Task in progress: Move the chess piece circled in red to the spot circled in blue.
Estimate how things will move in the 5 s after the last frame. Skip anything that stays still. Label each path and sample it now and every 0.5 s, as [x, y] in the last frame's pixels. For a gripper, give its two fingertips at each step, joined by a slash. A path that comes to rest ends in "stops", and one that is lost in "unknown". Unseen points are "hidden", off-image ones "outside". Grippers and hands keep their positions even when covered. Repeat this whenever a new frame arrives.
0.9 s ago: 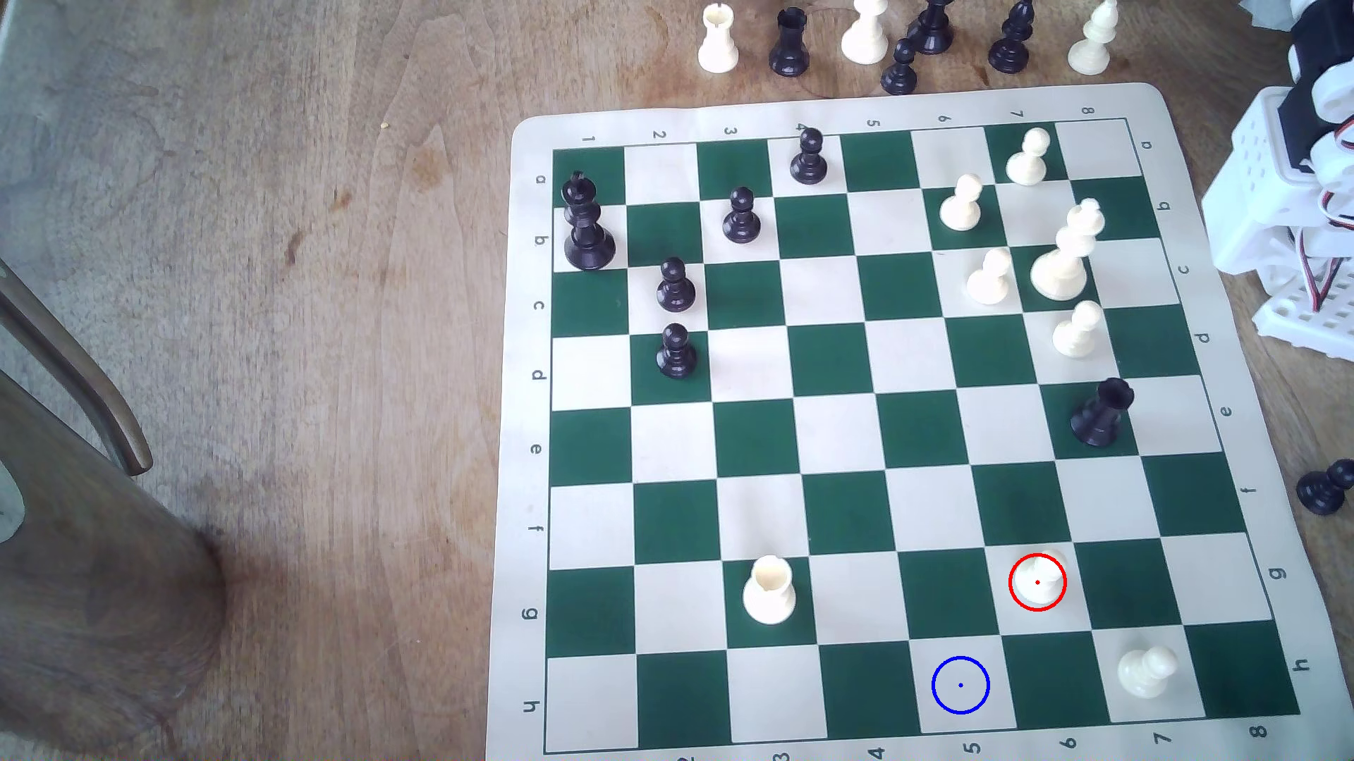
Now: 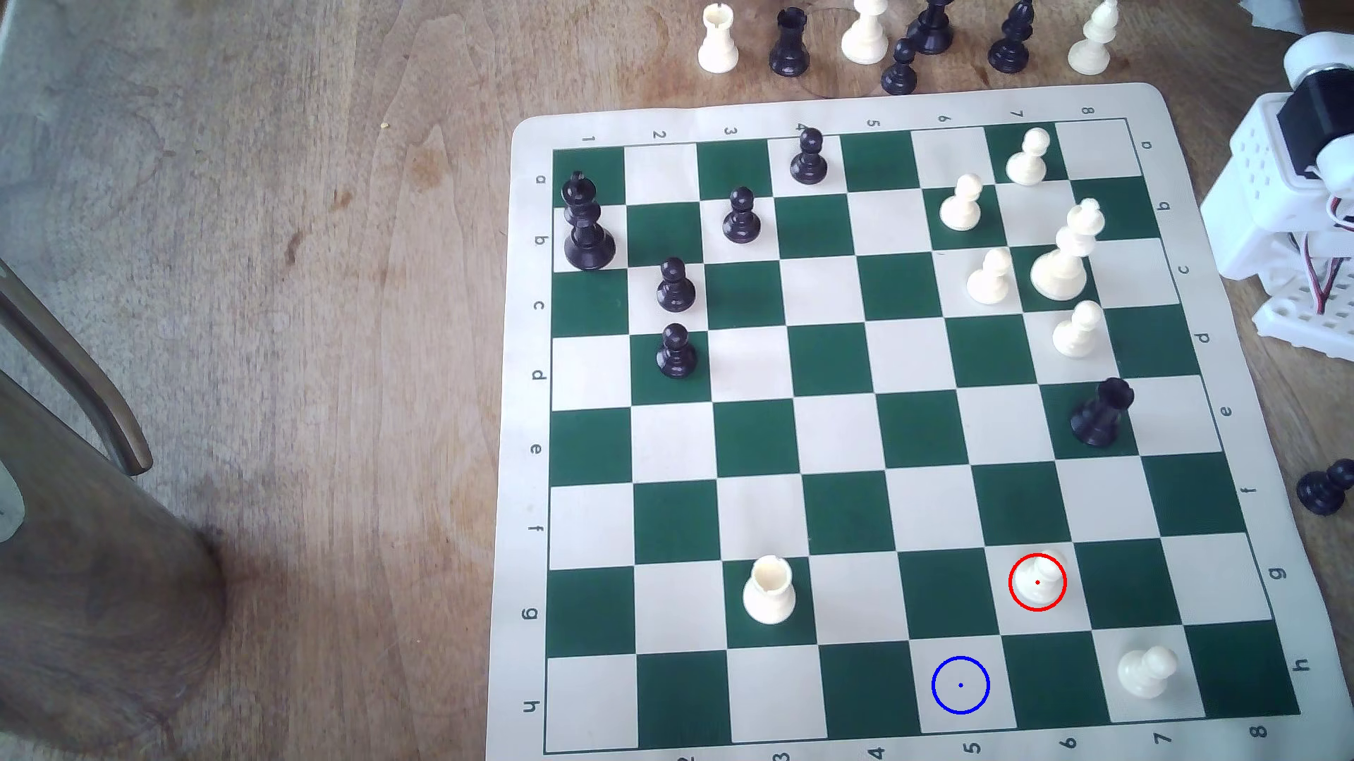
white pawn: [1039, 579] [1039, 579] [1039, 579] [1039, 579] [1039, 579] [1039, 579] [1039, 579] [1040, 576] [1045, 562] [1032, 524] [1018, 617]
gripper: outside outside [974, 198]/[975, 205] [1052, 433]/[1058, 449] [1031, 469]/[1041, 522] [1051, 526]/[1074, 603] [1055, 562]/[1078, 628] [1033, 563]/[1050, 613] [1026, 558]/[1029, 566] [1010, 527]/[1013, 534] [993, 611]/[997, 619]

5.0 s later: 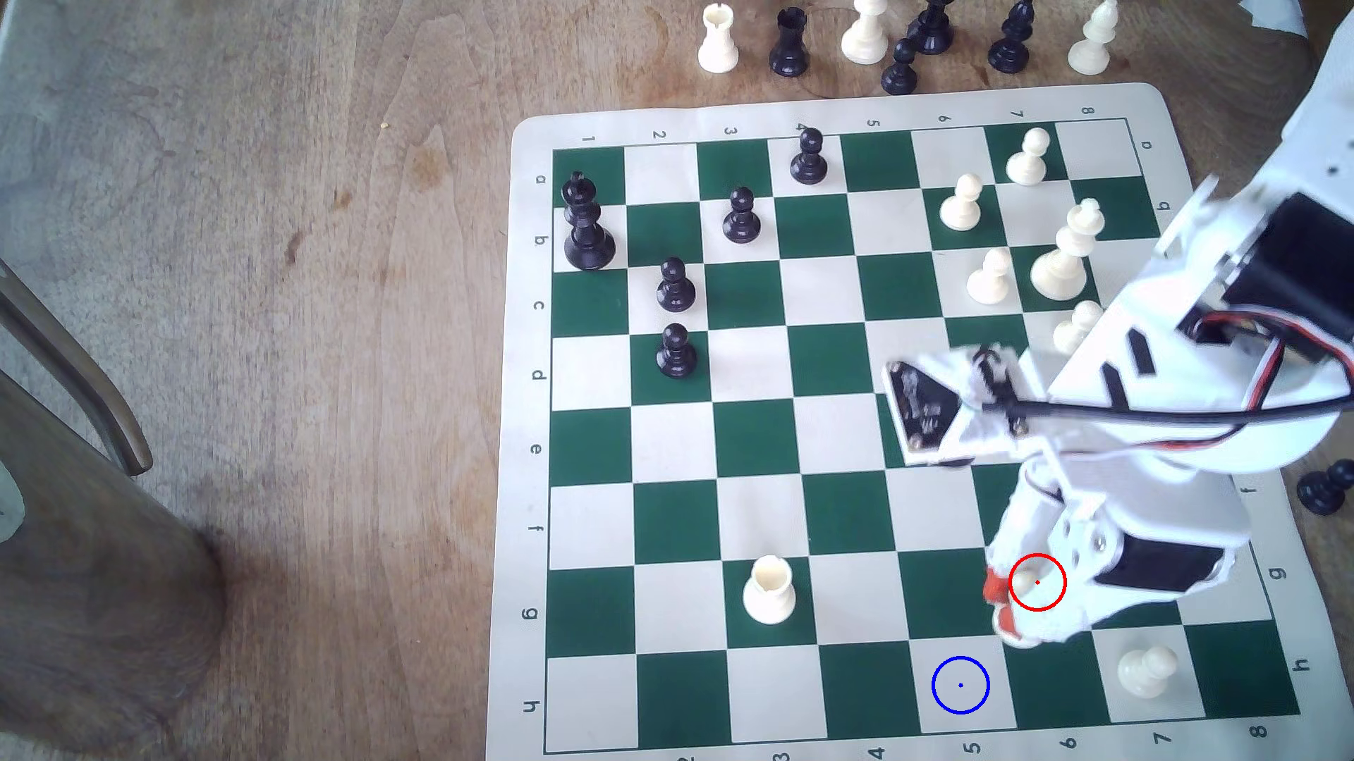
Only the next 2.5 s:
white pawn: [1018, 617] [982, 664] [992, 683] [982, 683] [971, 683] [965, 683]
gripper: [993, 611]/[997, 619] [960, 673]/[965, 681] [971, 699]/[976, 706] [942, 687]/[948, 695] [939, 692]/[967, 734] [946, 679]/[993, 751]

